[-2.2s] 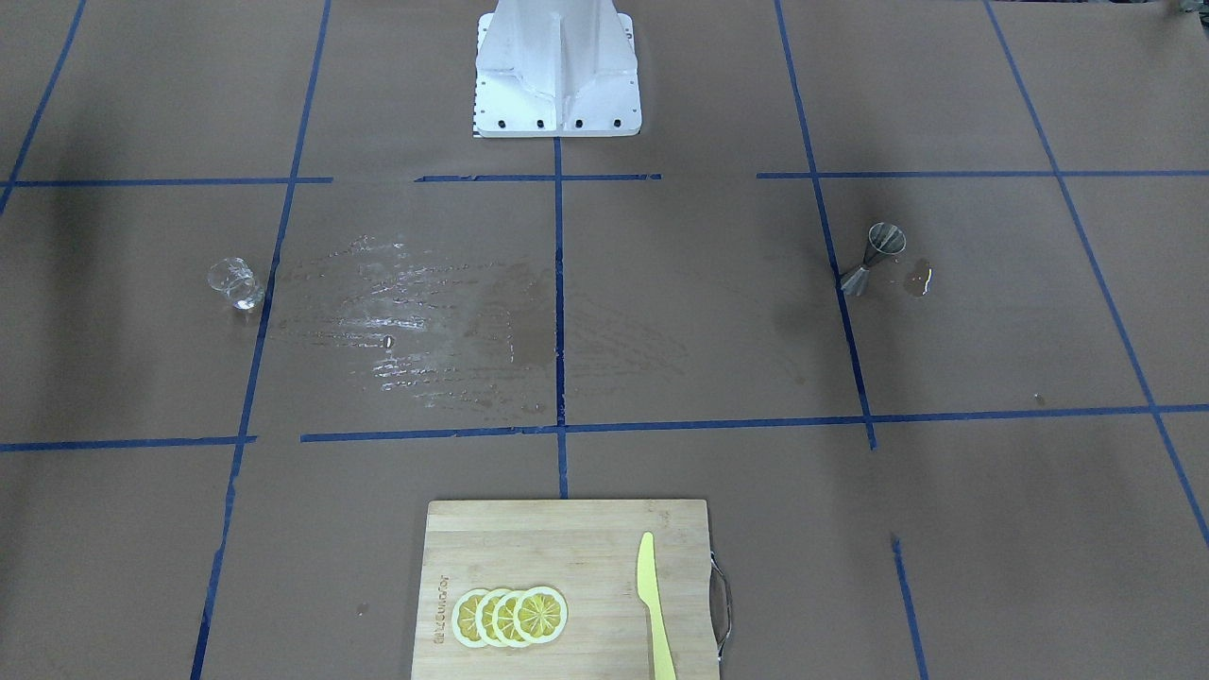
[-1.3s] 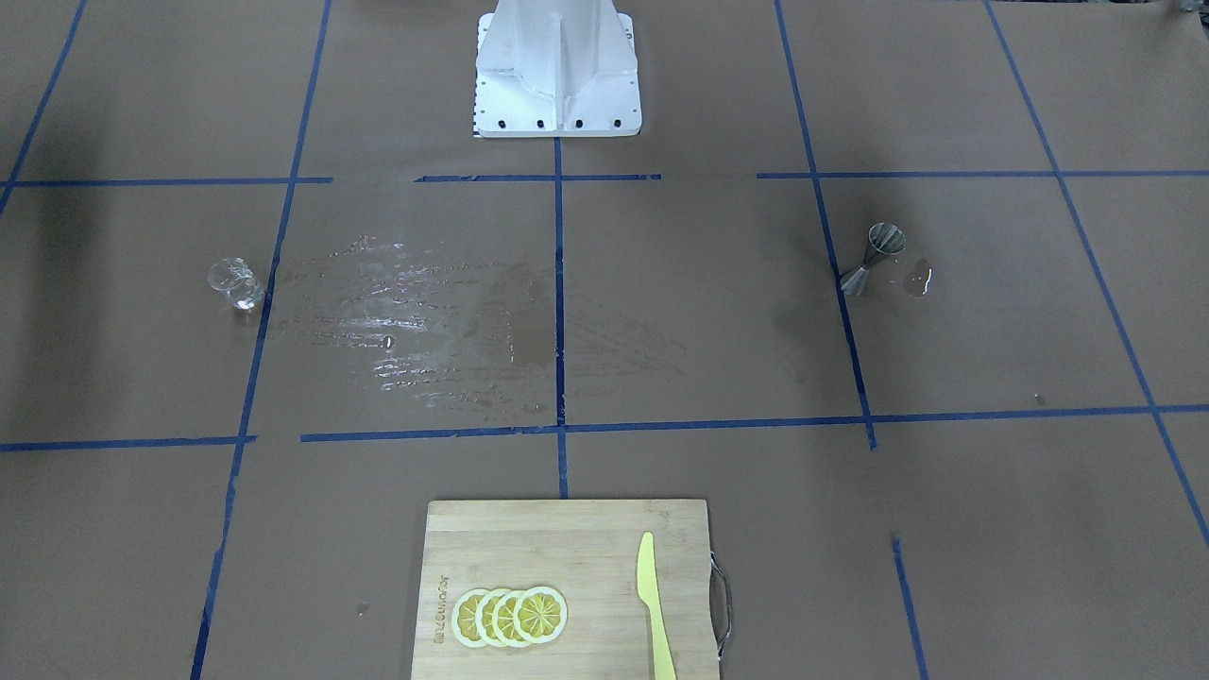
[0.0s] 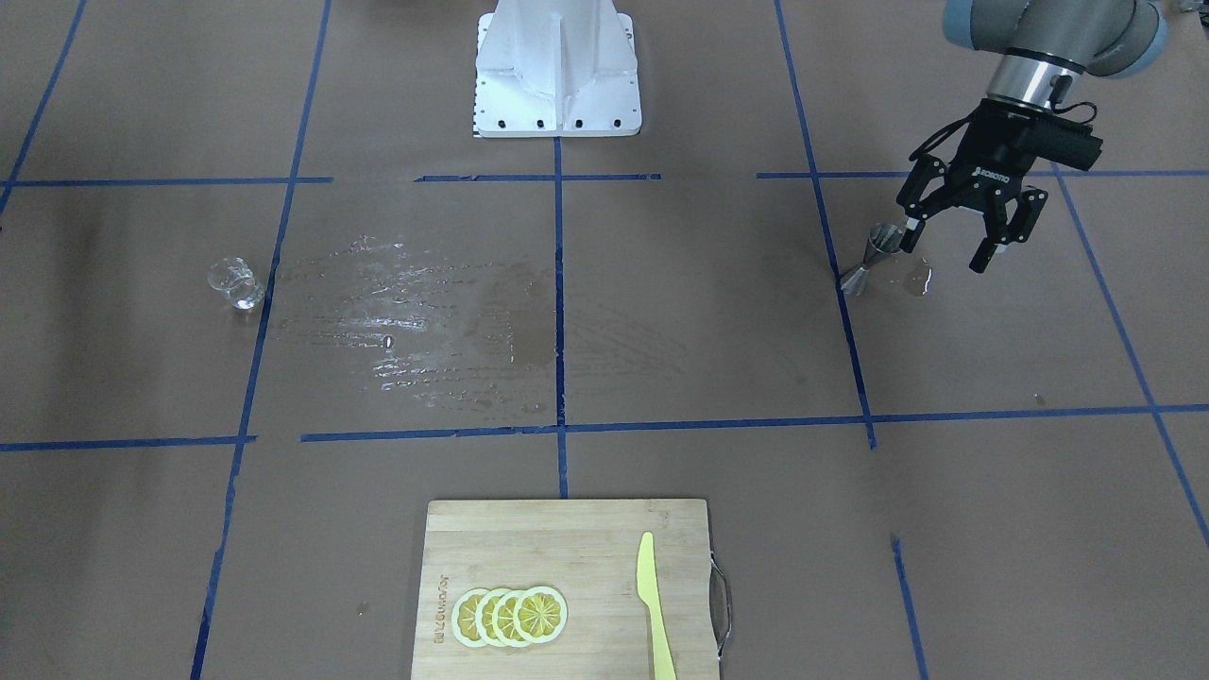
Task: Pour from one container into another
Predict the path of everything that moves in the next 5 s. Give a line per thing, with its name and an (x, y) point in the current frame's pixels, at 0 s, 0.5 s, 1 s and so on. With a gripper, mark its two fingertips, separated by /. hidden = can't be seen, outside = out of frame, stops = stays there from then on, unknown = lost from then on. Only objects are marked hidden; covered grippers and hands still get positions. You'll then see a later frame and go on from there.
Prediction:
robot's left gripper: (972, 272)/(907, 254) (941, 246)/(874, 236) (939, 234)/(871, 229) (923, 236)/(861, 232) (910, 251)/(849, 249) (893, 262)/(853, 260) (887, 264)/(855, 262) (877, 268)/(843, 267) stops

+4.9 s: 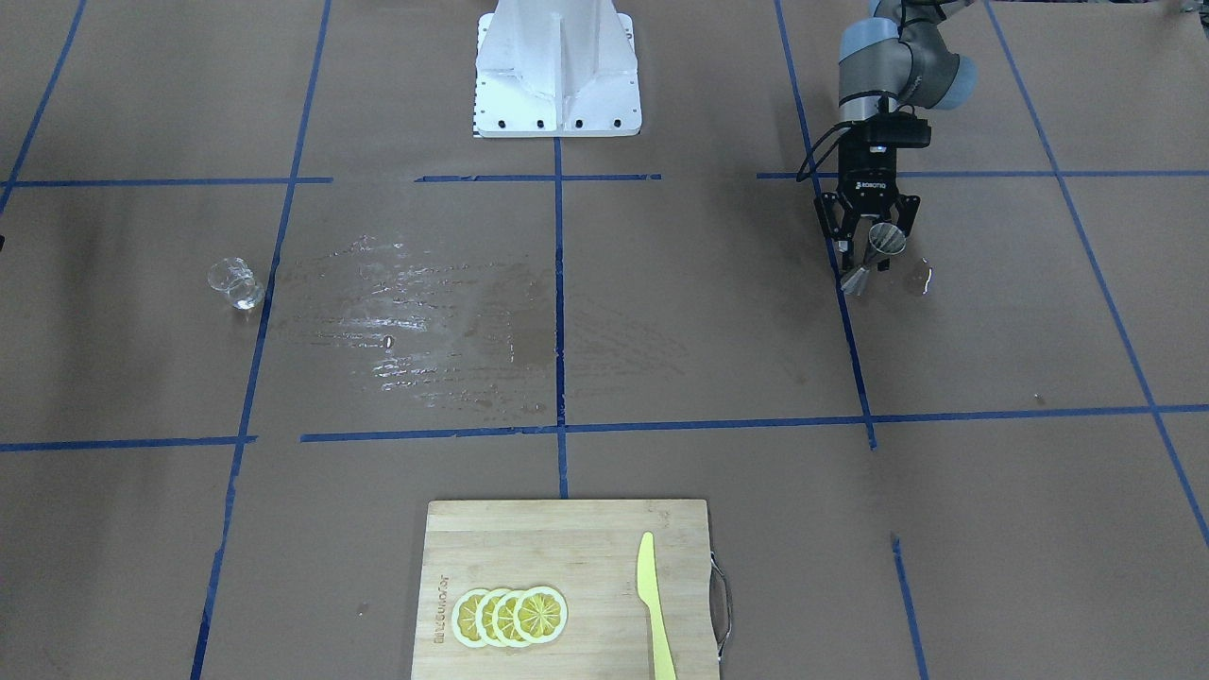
steel double-cone jigger: (873, 259) (875, 260) (877, 260) (856, 259) (810, 255) (764, 251) (752, 256) (741, 260) (734, 263) stops
robot's left gripper: (882, 271)/(849, 271) (876, 273)/(854, 272) (880, 276)/(866, 276) (863, 271)/(849, 269) (793, 267)/(778, 265) (766, 268)/(751, 265) (765, 280)/(750, 276) (746, 281)/(730, 278) (732, 280)/(716, 276) stops
robot's right gripper: outside outside outside (8, 254)/outside (140, 249)/(45, 288) (280, 208)/(193, 237) (253, 184)/(174, 207) (269, 195)/(194, 209) (283, 202)/(218, 214) (285, 220)/(221, 230) (276, 235)/(212, 243)

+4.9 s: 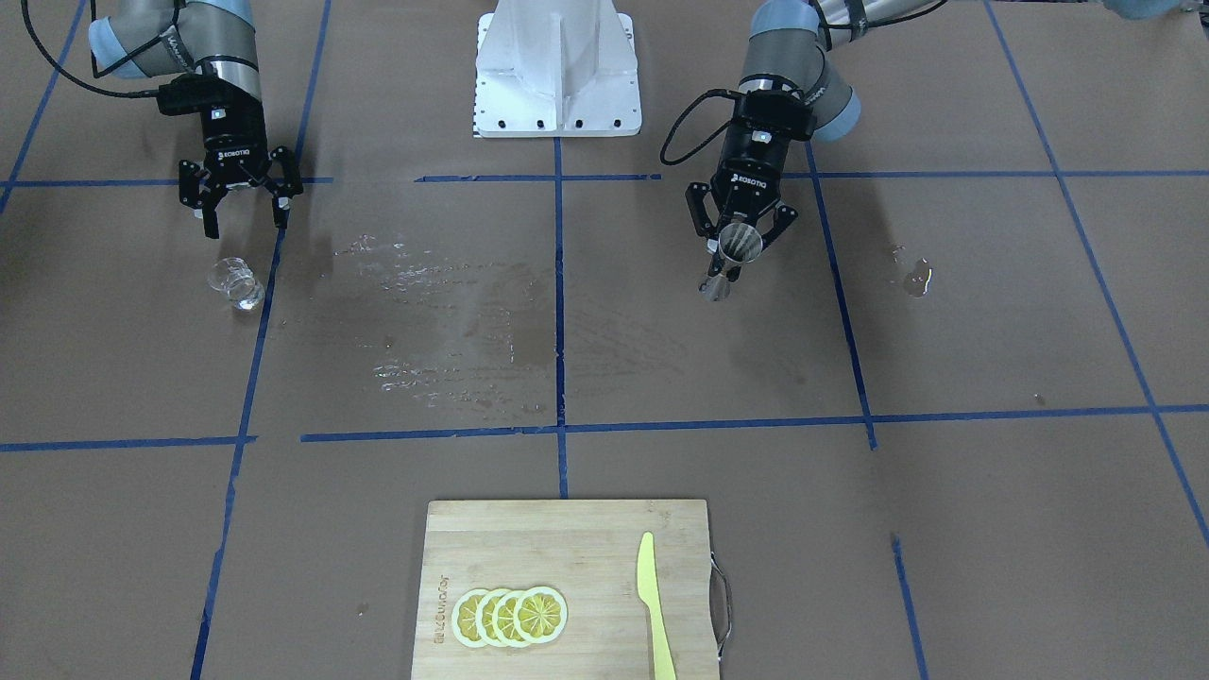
steel double-cone jigger: (729, 263) (729, 263) (729, 263) (729, 263) (729, 263) (729, 263) (729, 263) (711, 264) (679, 267) (650, 269) (624, 270)
small clear glass cup: (236, 285) (236, 285) (236, 285) (236, 285) (237, 285) (239, 284) (243, 281) (308, 274) (414, 265) (492, 258) (521, 255)
robot's left gripper: (731, 281)/(715, 276) (731, 281)/(715, 276) (731, 281)/(715, 276) (732, 281)/(716, 277) (732, 281)/(716, 277) (732, 282)/(716, 277) (732, 281)/(716, 277) (721, 278)/(705, 273) (689, 286)/(673, 282) (650, 287)/(634, 283) (629, 291)/(614, 286)
robot's right gripper: (279, 231)/(215, 239) (282, 249)/(220, 256) (274, 269)/(213, 273) (271, 282)/(210, 284) (285, 295)/(225, 297) (272, 302)/(225, 303) (266, 302)/(230, 304) (316, 296)/(277, 303) (440, 283)/(401, 296) (526, 272)/(486, 286) (542, 271)/(503, 287)

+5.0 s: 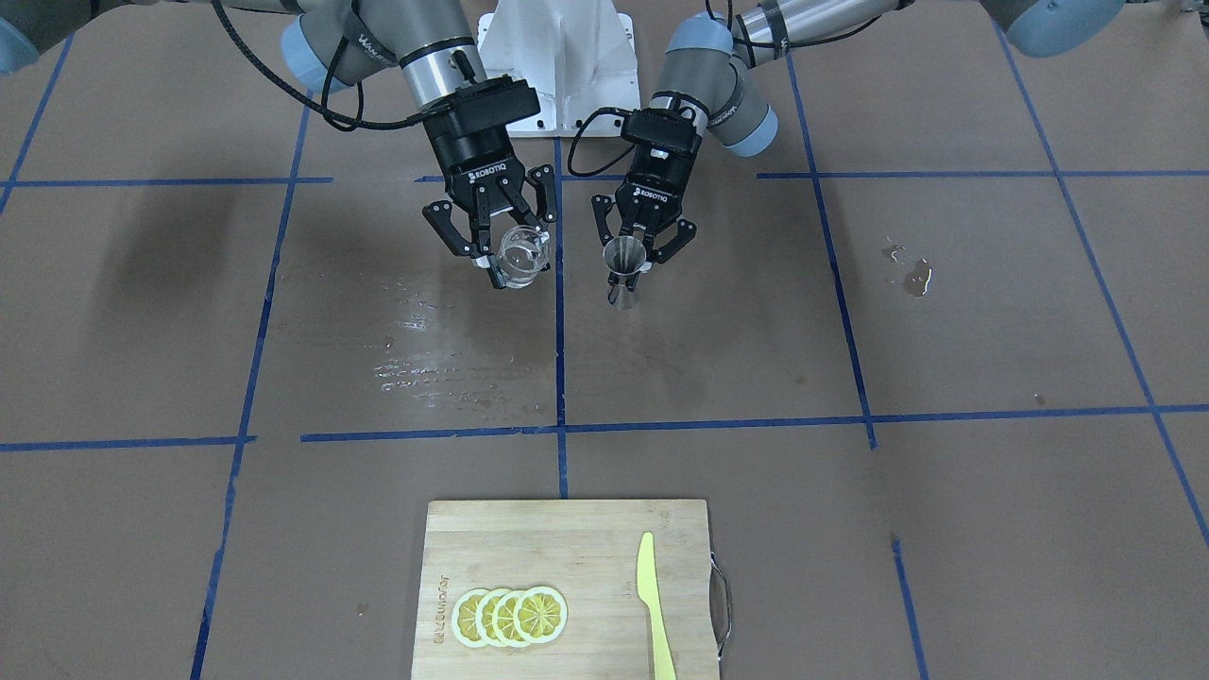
steel double-cone jigger: (623, 270) (609, 272) (595, 275) (582, 278) (574, 279) (568, 278) stops
small clear glass cup: (521, 255) (528, 238) (532, 226) stops
robot's left gripper: (629, 291)/(614, 286) (616, 294)/(601, 290) (600, 296)/(585, 291) (589, 300)/(574, 296) (574, 301)/(559, 296) stops
robot's right gripper: (542, 270)/(503, 286) (549, 246)/(511, 262) (544, 234)/(509, 250) (538, 233)/(504, 248) (535, 237)/(503, 252) (535, 238)/(505, 252) (532, 239)/(503, 253) (526, 239)/(502, 253) (517, 242)/(497, 255) (512, 241)/(495, 254) (507, 242)/(492, 255)

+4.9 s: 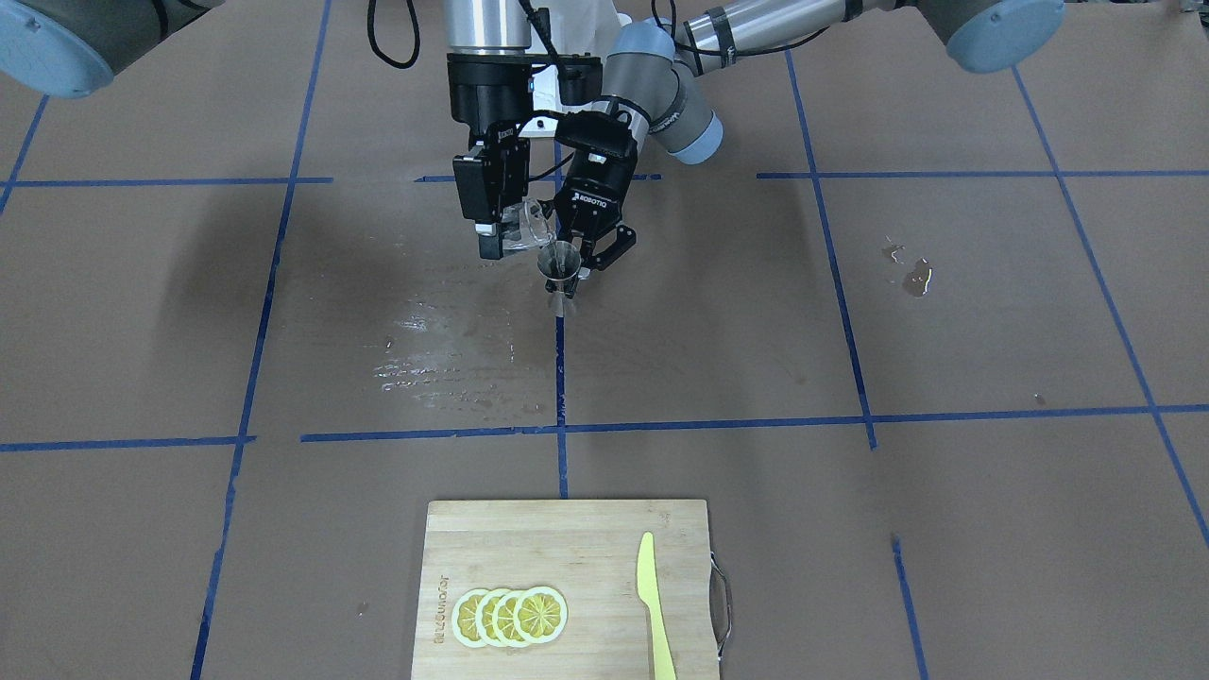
steel double-cone jigger: (561, 278) (561, 278) (561, 278) (561, 278) (569, 276) (581, 273) (592, 269) (642, 287) (714, 317) (775, 342) (781, 345)
small clear glass cup: (523, 229) (522, 230) (521, 230) (520, 230) (496, 233) (460, 237) (425, 240) (342, 256) (264, 265) (230, 259) (225, 262)
robot's left gripper: (566, 297)/(551, 293) (566, 297)/(551, 292) (566, 297)/(551, 292) (566, 297)/(551, 292) (566, 296)/(551, 292) (575, 294)/(559, 290) (592, 285)/(576, 280) (646, 308)/(630, 304) (714, 335)/(697, 332) (779, 362)/(762, 359) (790, 371)/(773, 367)
robot's right gripper: (508, 242)/(493, 254) (504, 242)/(490, 255) (502, 243)/(490, 255) (498, 245)/(490, 257) (507, 244)/(494, 255) (519, 248)/(488, 260) (479, 250)/(434, 260) (367, 277)/(321, 277) (282, 295)/(241, 288) (257, 285)/(220, 277) (250, 283)/(214, 275)

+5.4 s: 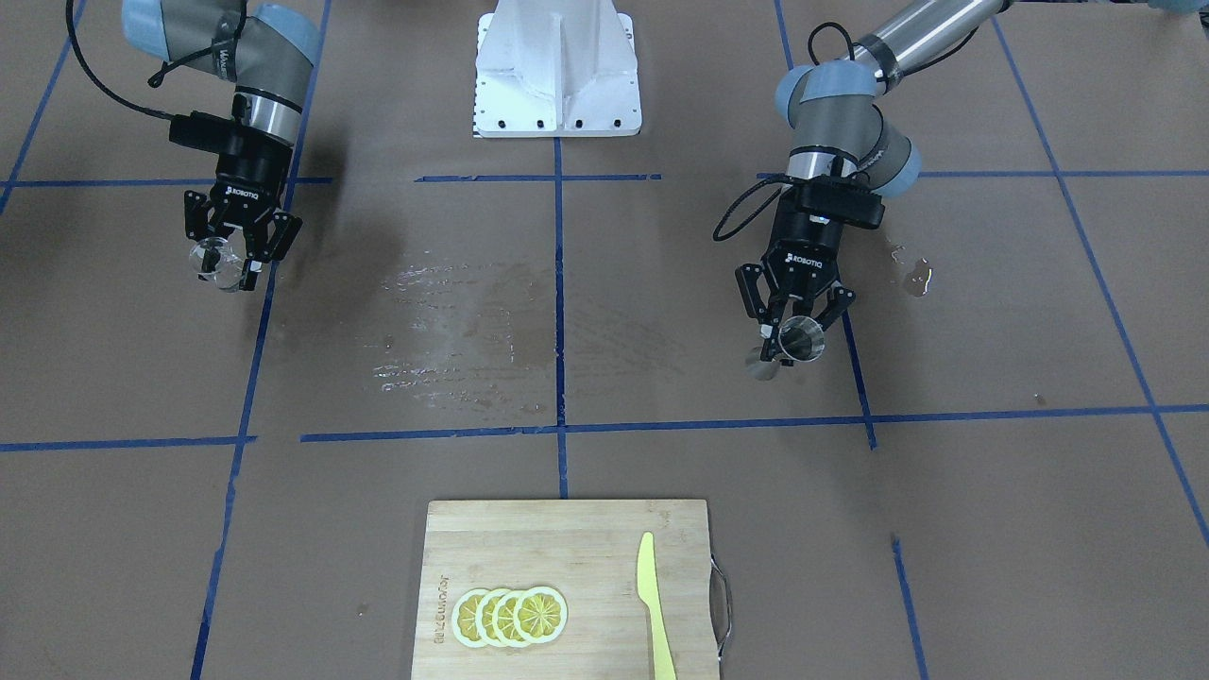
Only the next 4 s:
steel double-cone jigger: (786, 348) (783, 345) (781, 342) (780, 340) (780, 339) (817, 331) (884, 317) (951, 304) (963, 295)
robot's left gripper: (786, 366)/(769, 362) (783, 363)/(766, 359) (780, 360)/(763, 356) (778, 357)/(761, 353) (778, 356)/(761, 352) (778, 356)/(762, 352) (841, 348)/(825, 345) (949, 324)/(934, 323) (962, 306)/(949, 305)
robot's right gripper: (243, 291)/(208, 282) (247, 297)/(213, 288) (257, 296)/(223, 287) stops

